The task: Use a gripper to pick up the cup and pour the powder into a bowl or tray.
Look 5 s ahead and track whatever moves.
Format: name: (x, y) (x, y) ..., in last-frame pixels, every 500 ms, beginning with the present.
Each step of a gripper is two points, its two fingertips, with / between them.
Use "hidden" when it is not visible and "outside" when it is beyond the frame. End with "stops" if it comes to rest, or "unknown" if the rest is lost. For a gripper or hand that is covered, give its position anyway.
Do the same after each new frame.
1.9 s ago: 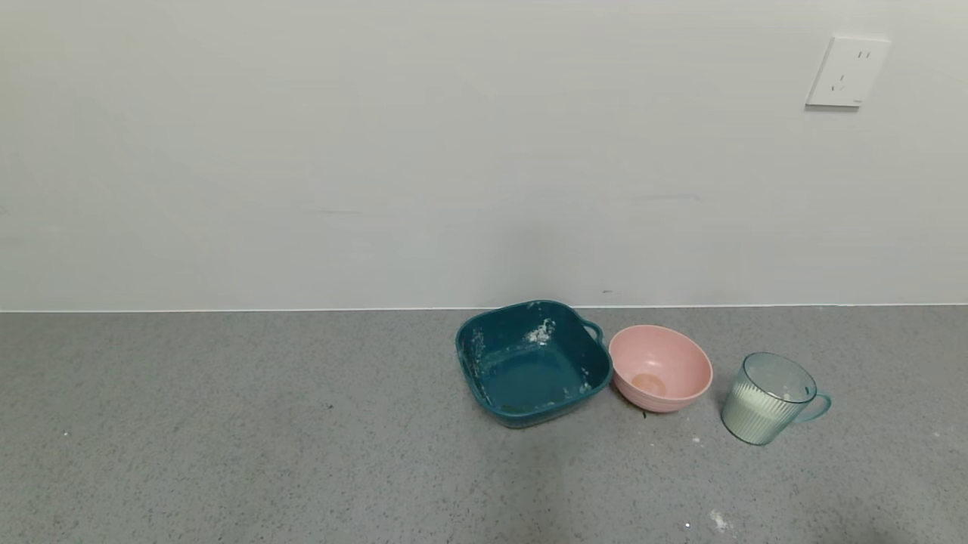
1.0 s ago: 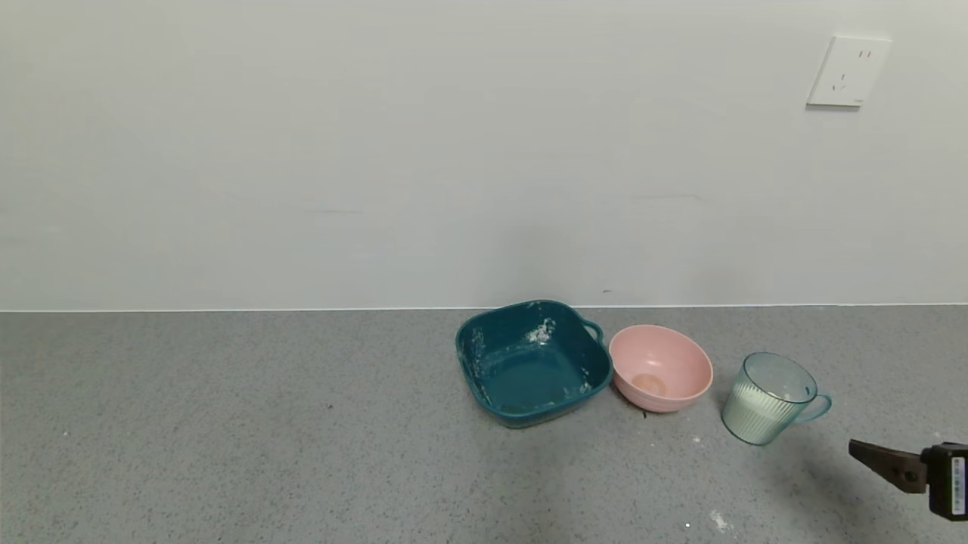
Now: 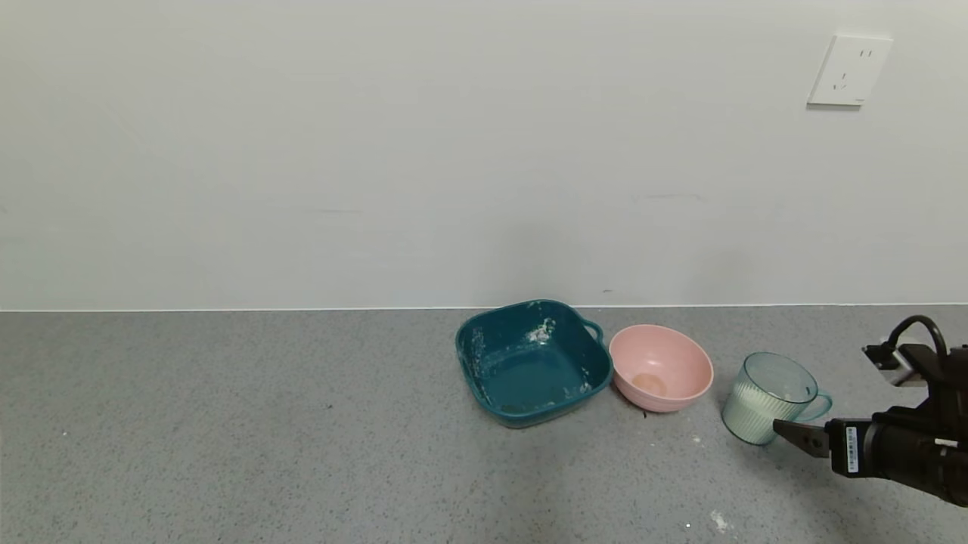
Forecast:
clear ribbed cup with powder: (771, 399) (771, 399) (771, 399) (771, 399) (773, 398) (776, 396) (776, 393) (779, 390) (783, 384) (798, 367) (818, 340)
robot's right gripper: (782, 422)/(855, 424) (763, 417)/(830, 418) (748, 415)/(812, 416) (740, 410)/(802, 411) (738, 404)/(799, 404) (740, 396)/(800, 397) (738, 392)/(798, 393) (744, 393)/(791, 394) (750, 386)/(797, 385) (763, 372)/(813, 369) (781, 351)/(833, 339)

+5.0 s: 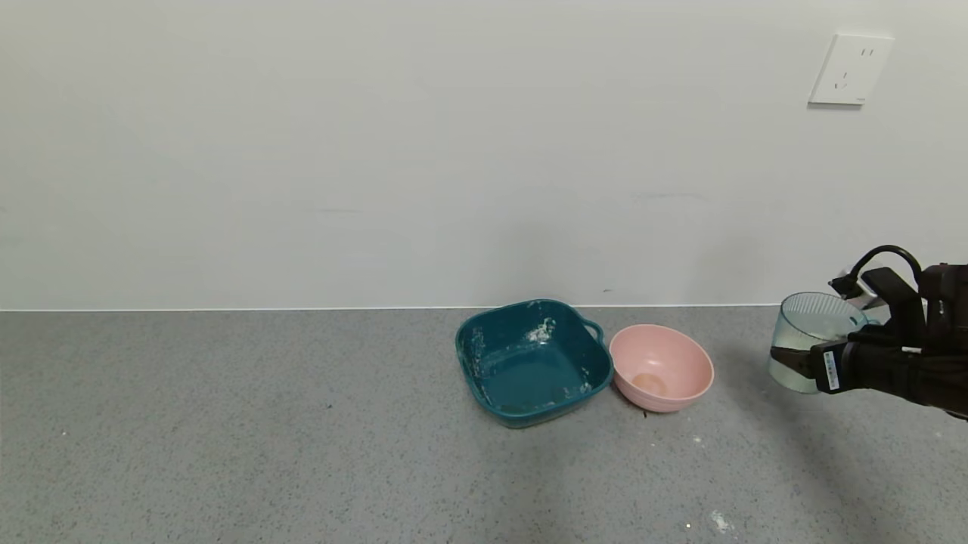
clear ribbed cup with powder: (818, 340) (817, 319) (796, 307) (773, 305) (756, 307) (737, 308) (726, 310) (719, 313) (715, 314) (712, 314) (706, 311)
robot's right gripper: (781, 351)/(833, 339) (793, 334)/(844, 309) (773, 330)/(818, 295) (766, 332)/(803, 288) (760, 335)/(786, 287) (739, 335)/(754, 284) (739, 333)/(744, 282) (737, 336)/(732, 286) (740, 330)/(726, 281) (737, 327)/(718, 280) (730, 322)/(711, 274)

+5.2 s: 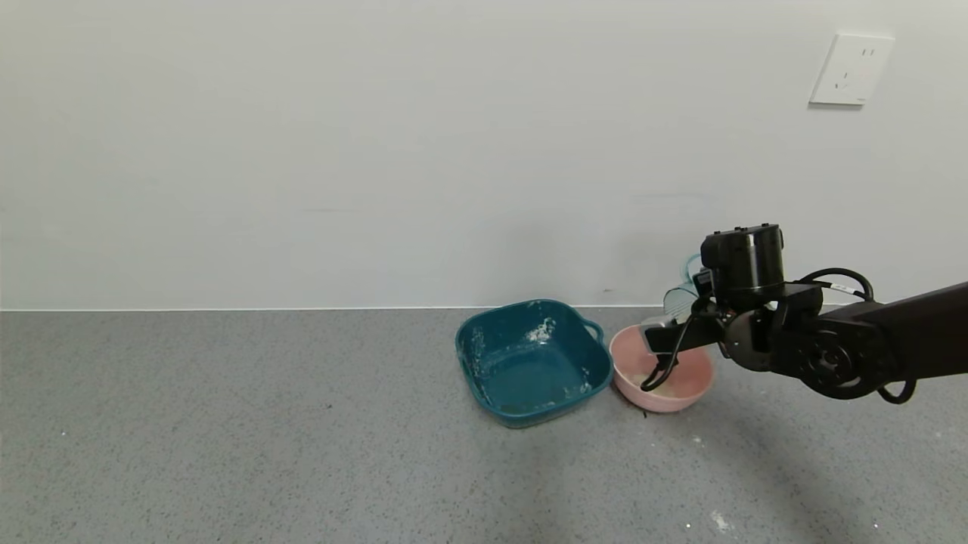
clear ribbed cup with powder: (703, 308) (706, 310) (712, 311) (718, 310) (723, 310) (723, 310) (716, 318) (723, 322) (757, 325) (796, 332) (808, 345)
robot's right gripper: (730, 320)/(711, 272) (730, 322)/(711, 274) (735, 329)/(713, 282) (735, 335)/(712, 288) (744, 335)/(721, 287) (738, 333)/(725, 283) (737, 338)/(746, 288) (716, 344)/(749, 302) (738, 338)/(787, 309) (764, 346)/(819, 327) (771, 357)/(829, 343)

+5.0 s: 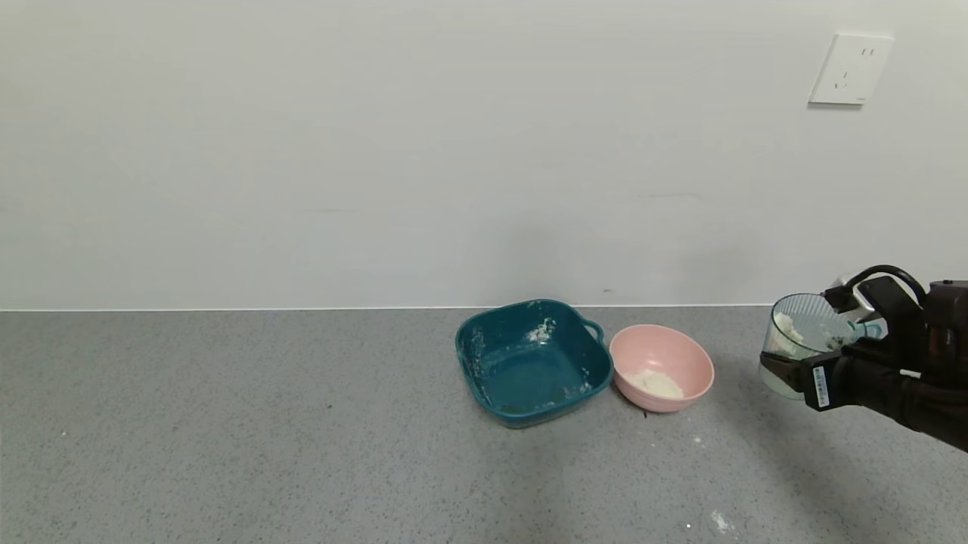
clear ribbed cup with powder: (808, 345) (807, 369) (793, 390) (784, 395) stops
robot's right gripper: (771, 357)/(829, 343) (769, 380)/(823, 368) (758, 396)/(809, 386) (751, 406)/(801, 395) (748, 405)/(802, 393) (745, 405)/(805, 391) (750, 421)/(814, 406) (775, 432)/(847, 417) (830, 435)/(921, 426) (879, 451)/outside (944, 513)/outside

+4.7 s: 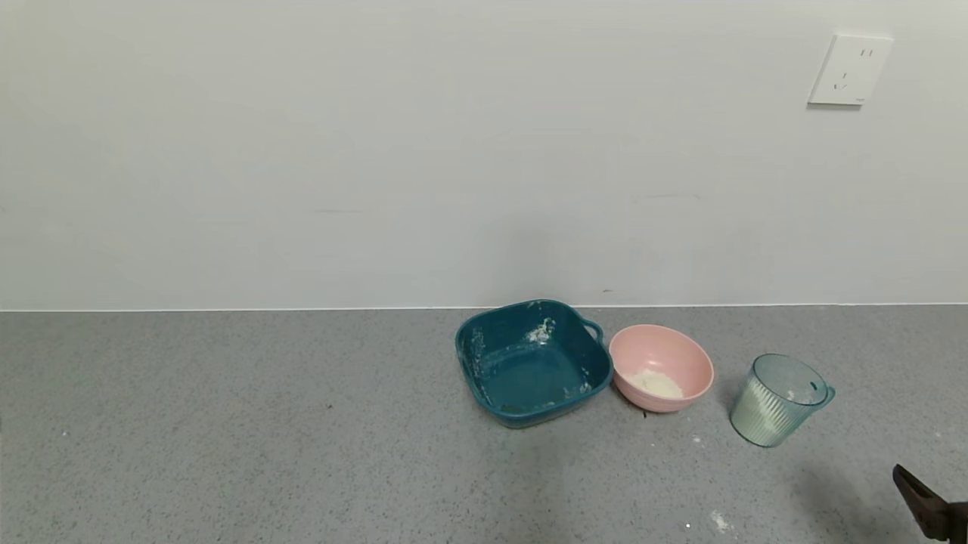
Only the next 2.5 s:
robot's right gripper: (907, 473)/outside outside outside outside outside outside

